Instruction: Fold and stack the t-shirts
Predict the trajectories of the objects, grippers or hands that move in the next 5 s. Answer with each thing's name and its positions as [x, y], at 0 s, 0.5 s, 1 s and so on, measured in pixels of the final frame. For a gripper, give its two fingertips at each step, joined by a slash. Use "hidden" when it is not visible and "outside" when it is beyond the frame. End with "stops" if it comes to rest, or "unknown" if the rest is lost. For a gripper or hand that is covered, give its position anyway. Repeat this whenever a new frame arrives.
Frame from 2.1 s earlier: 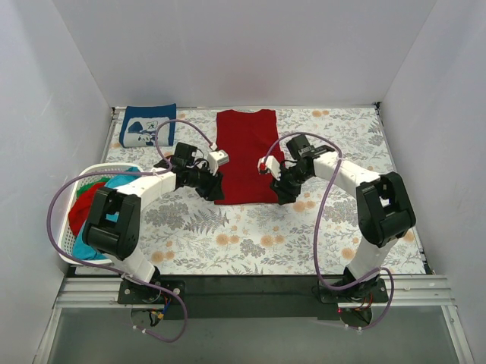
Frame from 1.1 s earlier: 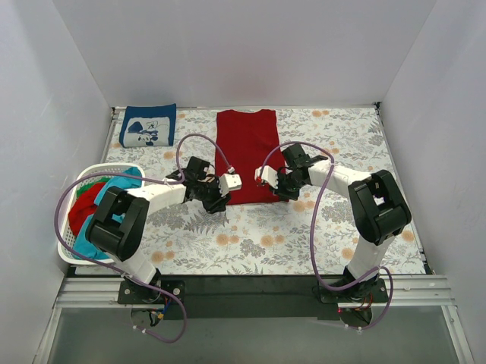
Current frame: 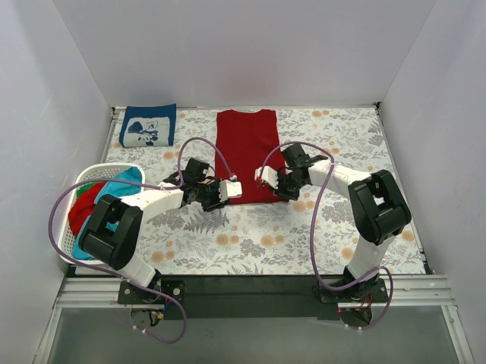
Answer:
red t-shirt: [247, 157] [247, 157] [249, 156] [250, 163] [250, 193] [243, 195] [244, 192] [243, 190] [243, 190] [243, 190] [245, 203]
robot's left gripper: [224, 200]/[224, 207] [226, 199]/[226, 202] [225, 194]/[225, 196] [224, 194]/[224, 195] [220, 204]/[220, 206] [215, 181]/[215, 182] [217, 165]/[217, 166] [212, 153]/[216, 159] [213, 171]/[219, 171] [224, 183]/[229, 184] [227, 216]/[231, 217]
robot's right gripper: [281, 199]/[281, 199] [281, 200]/[281, 200] [282, 192]/[282, 192] [287, 192]/[287, 192] [287, 206]/[287, 206] [275, 179]/[275, 179] [273, 164]/[273, 164] [272, 168]/[276, 153] [271, 165]/[276, 157] [267, 190]/[269, 188] [275, 221]/[276, 219]

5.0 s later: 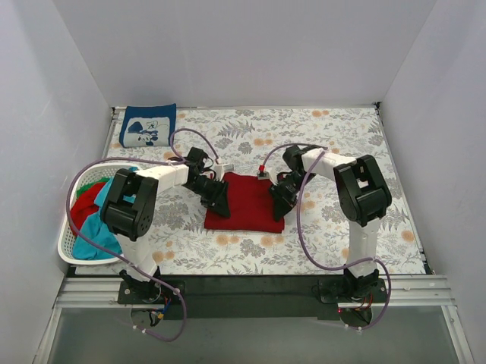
red t-shirt: [245, 203] [246, 204] [247, 208] [252, 227] [252, 227] [252, 228] stops
robot's left gripper: [227, 215]/[231, 216] [235, 180]/[239, 187] [234, 199]/[236, 205] [235, 222]/[237, 229] [242, 192]/[246, 198] [242, 200]/[244, 205] [243, 201]/[246, 207] [245, 202]/[246, 208] [246, 205]/[246, 207] [249, 211]/[249, 212] [250, 210]/[250, 211]
robot's right gripper: [275, 219]/[276, 218] [269, 158]/[269, 156] [259, 179]/[260, 178] [268, 175]/[269, 174] [270, 188]/[271, 186] [276, 202]/[276, 202] [276, 199]/[276, 199] [276, 198]/[276, 198] [277, 201]/[277, 201] [267, 184]/[267, 181] [251, 204]/[251, 203]

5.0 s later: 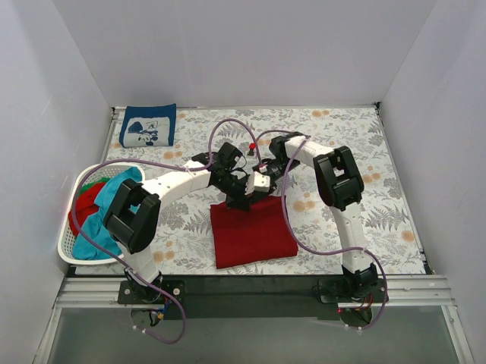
red t-shirt: [252, 231] [252, 231] [252, 229] [251, 224] [251, 225] [251, 225] [251, 225] [252, 221] [254, 205] [252, 195] [253, 195]
robot's left gripper: [250, 210]/[250, 211] [250, 207]/[250, 208] [248, 197]/[248, 198] [247, 190]/[247, 192] [243, 180]/[245, 185] [217, 183]/[223, 185] [215, 191]/[221, 193] [218, 198]/[219, 198] [218, 178]/[219, 178] [211, 162]/[221, 160] [236, 171]/[245, 165]
robot's right gripper: [251, 203]/[251, 202] [251, 212]/[251, 212] [252, 213]/[252, 213] [253, 214]/[253, 214] [261, 196]/[263, 192] [281, 183]/[286, 177] [278, 196]/[282, 191] [282, 197]/[282, 197] [288, 177]/[288, 177] [285, 163]/[293, 158] [255, 175]/[261, 172]

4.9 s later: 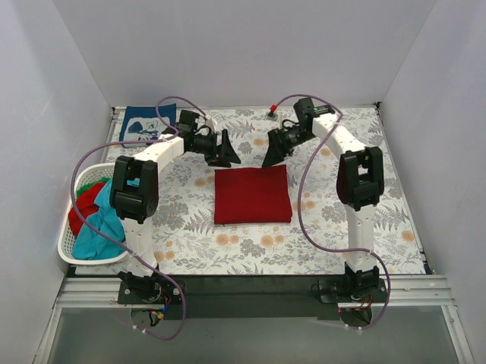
red t-shirt: [252, 195] [254, 195] [254, 195] [254, 195] [255, 195] [262, 190] [267, 183] stops
robot's left gripper: [231, 166]/[240, 162] [232, 176]/[240, 168] [242, 195]/[251, 190] [232, 202]/[242, 196] [237, 223]/[248, 216] [229, 216]/[240, 211] [208, 162]/[226, 161] [175, 149]/[195, 141] [174, 159]/[194, 149] [173, 166]/[193, 157] [183, 169]/[201, 158]
robot's right gripper: [262, 167]/[268, 162] [265, 171]/[271, 171] [264, 192]/[270, 193] [272, 194]/[278, 199] [263, 210]/[267, 218] [278, 202]/[281, 211] [280, 189]/[289, 185] [238, 195]/[242, 186] [233, 212]/[236, 202] [234, 217]/[237, 209] [237, 206]/[237, 206]

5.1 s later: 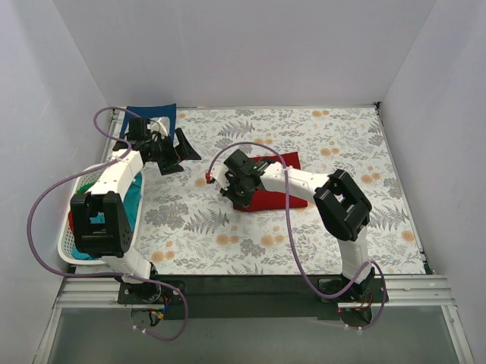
red t-shirt: [267, 182] [268, 180] [266, 180] [263, 180] [258, 179] [244, 171] [217, 146] [192, 126] [181, 115] [170, 108] [169, 106]
robot's left gripper: [183, 169]/[201, 158] [205, 175]/[217, 156] [225, 191]/[236, 170] [232, 183]/[239, 168] [236, 176]/[237, 175] [225, 164]/[226, 163] [203, 131]/[204, 131] [175, 109]/[177, 109] [172, 98]/[173, 99] [164, 91]/[165, 91] [163, 91]/[165, 91]
robot's right gripper: [237, 206]/[237, 206] [240, 190]/[240, 190] [236, 186]/[236, 186] [231, 184]/[231, 184] [228, 183]/[228, 183] [232, 188]/[243, 170] [254, 183]/[267, 164] stops

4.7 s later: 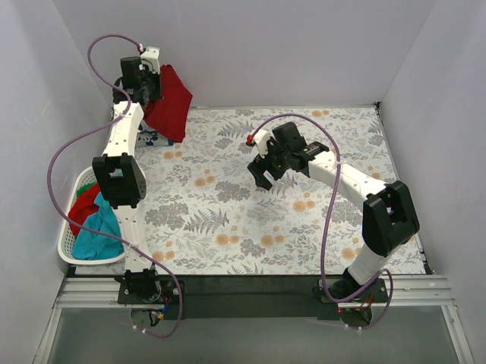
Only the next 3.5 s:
red t-shirt: [166, 105] [170, 106] [171, 107] [169, 109] [160, 113] [150, 117] [148, 126] [147, 127]
robot's left gripper: [161, 89]/[163, 89] [164, 91]/[166, 91] [165, 87]/[166, 87] [161, 93]/[163, 93] [151, 100]/[152, 100] [131, 98]/[136, 98] [106, 107]/[130, 108] [129, 102]/[151, 101]
robot's right gripper: [257, 183]/[270, 165] [257, 183]/[270, 165] [256, 183]/[269, 165] [256, 184]/[269, 166] [256, 183]/[269, 165] [254, 183]/[267, 165] [254, 184]/[266, 166] [269, 171]/[284, 154]

